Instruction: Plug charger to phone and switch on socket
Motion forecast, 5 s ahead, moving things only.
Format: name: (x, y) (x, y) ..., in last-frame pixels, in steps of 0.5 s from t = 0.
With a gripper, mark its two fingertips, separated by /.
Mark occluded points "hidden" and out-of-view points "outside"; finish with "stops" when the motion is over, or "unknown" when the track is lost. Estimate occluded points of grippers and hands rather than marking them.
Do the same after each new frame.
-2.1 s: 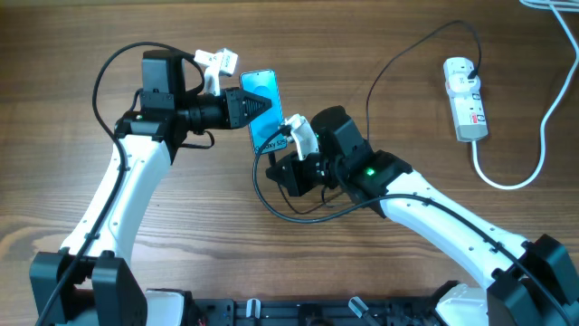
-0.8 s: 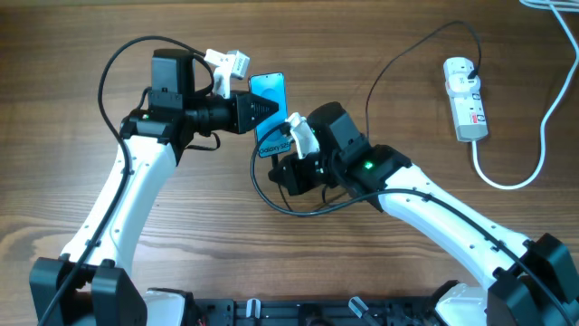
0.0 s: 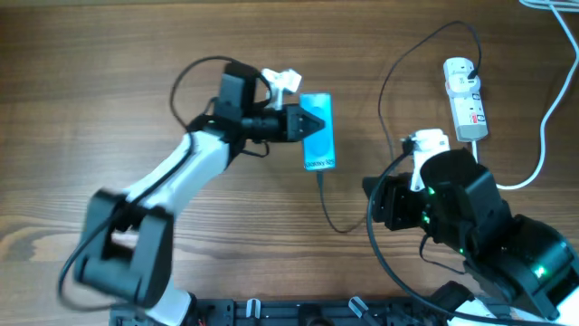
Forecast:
phone with blue screen: (318, 131) (321, 149) (323, 157) (325, 158) (327, 156) (331, 154) (332, 153) (337, 153) stops
black charging cable: (387, 134) (392, 135) (392, 136) (391, 136) (393, 136) (396, 136) (397, 136) (400, 136) (404, 136) stops
robot's left gripper: (324, 124)/(324, 124) (327, 143)/(328, 143) (329, 154)/(330, 154) (329, 154)/(332, 153) (328, 152)/(331, 151) (325, 151)/(330, 148) (324, 151)/(330, 148) (321, 151)/(329, 147) (269, 123)/(278, 119) (161, 175)/(185, 170) (136, 219)/(192, 205)
robot's right gripper: (366, 182)/(399, 178) (363, 178)/(400, 177) (356, 183)/(407, 182) (352, 183)/(403, 182) (352, 187)/(403, 185) (353, 188)/(404, 186) (353, 188)/(405, 186) (353, 189)/(405, 186) (353, 166)/(378, 166) (469, 115)/(470, 115) (500, 114)/(500, 114)

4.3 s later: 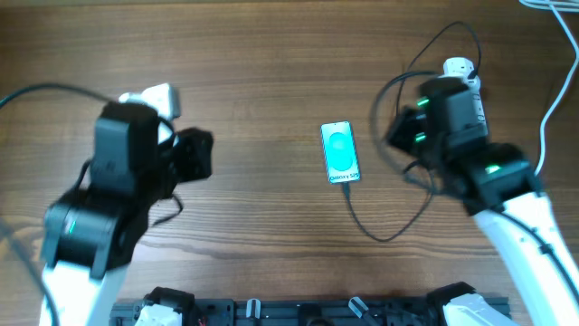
robot's left gripper: (202, 136)/(216, 133) (138, 208)/(194, 195) (127, 222)/(185, 208) (93, 269)/(152, 255) (93, 268)/(152, 255) (92, 269)/(151, 255) (90, 275)/(149, 262) outside/(127, 316) outside/(130, 318) stops
robot's right gripper: (397, 123)/(397, 123) (503, 123)/(504, 123) (499, 90)/(500, 90) (480, 93)/(481, 93) (477, 93)/(477, 94) (472, 96)/(472, 96) (481, 87)/(481, 87) (457, 99)/(457, 99) (486, 214)/(548, 229) (523, 265)/outside (439, 160)/(493, 154)

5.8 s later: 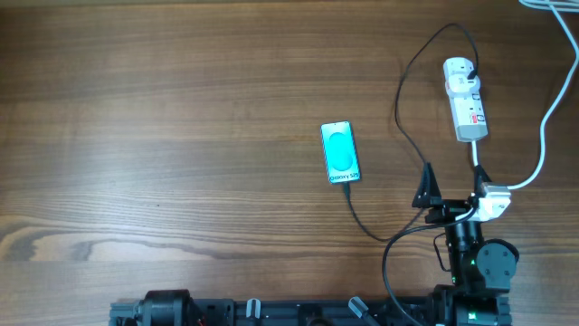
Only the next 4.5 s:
robot's left gripper: outside/(130, 318) outside/(132, 318) (137, 195)/(180, 184) (157, 173)/(203, 172) stops

